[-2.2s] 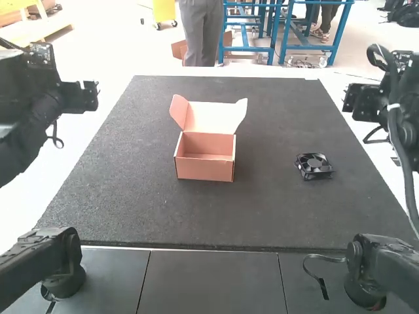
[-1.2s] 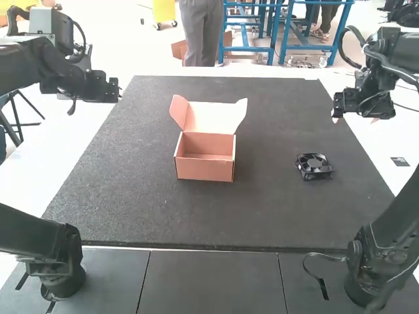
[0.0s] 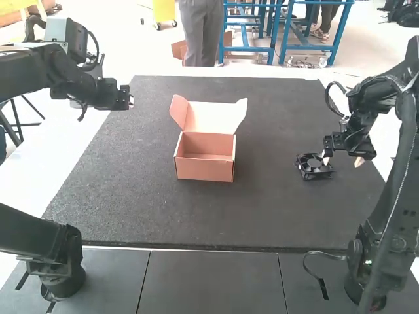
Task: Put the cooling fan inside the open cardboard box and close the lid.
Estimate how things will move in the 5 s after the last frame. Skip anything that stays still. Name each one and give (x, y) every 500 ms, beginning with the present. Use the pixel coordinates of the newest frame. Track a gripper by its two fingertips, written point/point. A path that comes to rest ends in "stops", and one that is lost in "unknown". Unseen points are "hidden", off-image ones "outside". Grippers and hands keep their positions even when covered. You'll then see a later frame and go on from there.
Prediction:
black cooling fan: (314, 166) (315, 166) (316, 166) (318, 157) (315, 113) (244, 121) (220, 137) (210, 142) (207, 150) (209, 158) (209, 158)
robot's left gripper: (98, 106)/(130, 104) (98, 108)/(130, 106) (97, 109)/(130, 107) (98, 109)/(130, 107) (100, 117)/(132, 115) (101, 123)/(133, 121) (101, 121)/(133, 120) (98, 121)/(131, 120) (97, 122)/(130, 121) (100, 119)/(133, 118) (109, 113)/(139, 112)
robot's right gripper: (326, 162)/(354, 163) (326, 159)/(353, 160) (330, 166)/(339, 167) (332, 164)/(332, 164) (332, 116)/(332, 116) (262, 123)/(262, 123) (237, 138)/(237, 138) (221, 141)/(221, 141) (222, 155)/(222, 155) (208, 113)/(226, 120) (233, 93)/(258, 100)

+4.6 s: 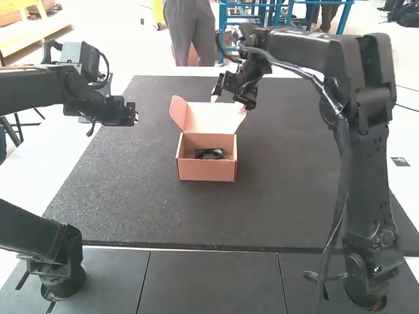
robot's left gripper: (103, 120)/(134, 120) (111, 112)/(141, 112) (132, 107)/(160, 107) (138, 102)/(165, 101) (151, 100)/(177, 100) (151, 101)/(177, 101) (150, 104)/(177, 103) (150, 103)/(176, 103) (153, 105)/(180, 106) (149, 106)/(177, 106) (136, 87)/(165, 86)
robot's right gripper: (212, 103)/(234, 112) (235, 97)/(260, 102) (235, 97)/(258, 99) (233, 95)/(256, 96) (240, 97)/(250, 98) (242, 101)/(243, 101) (243, 102)/(243, 102) (232, 104)/(232, 104) (231, 108)/(231, 108) (230, 117)/(230, 117) (231, 121)/(231, 121)

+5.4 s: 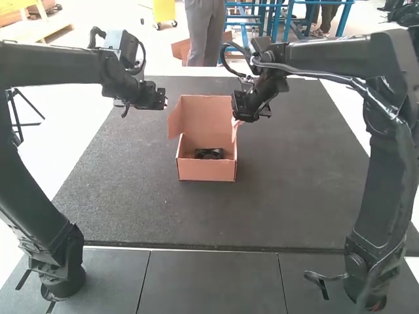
robot's left gripper: (135, 105)/(164, 105) (147, 109)/(176, 111) (150, 115)/(178, 116) (153, 121)/(180, 122) (140, 96)/(170, 98) (134, 118)/(163, 125) (138, 117)/(167, 125) (143, 110)/(172, 118) (148, 112)/(177, 119) (152, 112)/(180, 119) (152, 120)/(179, 126)
robot's right gripper: (234, 124)/(234, 124) (234, 126)/(234, 126) (233, 130)/(233, 130) (233, 130)/(233, 130) (234, 136)/(234, 136) (233, 135)/(233, 135) (232, 132)/(232, 132) (232, 129)/(232, 129) (231, 128)/(231, 128) (232, 128)/(232, 128) (233, 134)/(233, 134)

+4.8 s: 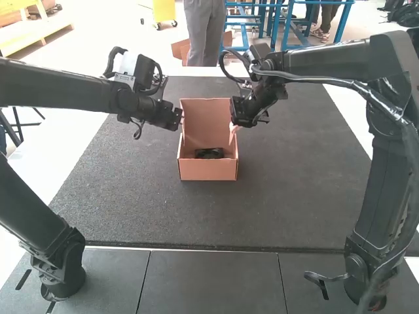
cardboard box with hinged lid: (208, 139) (208, 145) (210, 150) (210, 150) (210, 150) (210, 153) (210, 156) stops
robot's left gripper: (153, 113)/(180, 120) (151, 126)/(179, 133) (147, 141)/(174, 149) (124, 118)/(154, 123) (153, 95)/(181, 101) (175, 112)/(201, 121) (185, 142)/(210, 154) (181, 131)/(207, 142) (149, 70)/(179, 71) (124, 86)/(154, 85) (111, 112)/(143, 118)
robot's right gripper: (232, 129)/(232, 129) (236, 144)/(236, 144) (231, 151)/(246, 151) (227, 125)/(252, 126) (265, 107)/(293, 105) (280, 103)/(310, 103) (287, 98)/(316, 100) (289, 96)/(318, 99) (288, 96)/(317, 97) (294, 93)/(325, 91) (311, 103)/(346, 99)

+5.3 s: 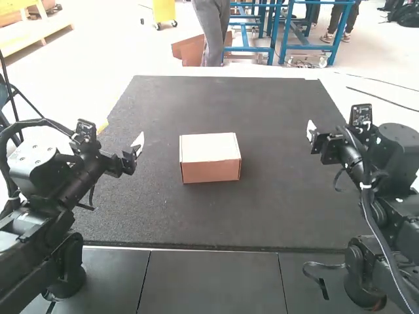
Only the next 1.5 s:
robot's left gripper: (108, 127)/(141, 137) (106, 143)/(139, 153) (92, 143)/(127, 148) (87, 143)/(122, 147)
robot's right gripper: (310, 127)/(346, 121) (315, 148)/(351, 144) (321, 153)/(357, 152) (324, 152)/(361, 152)

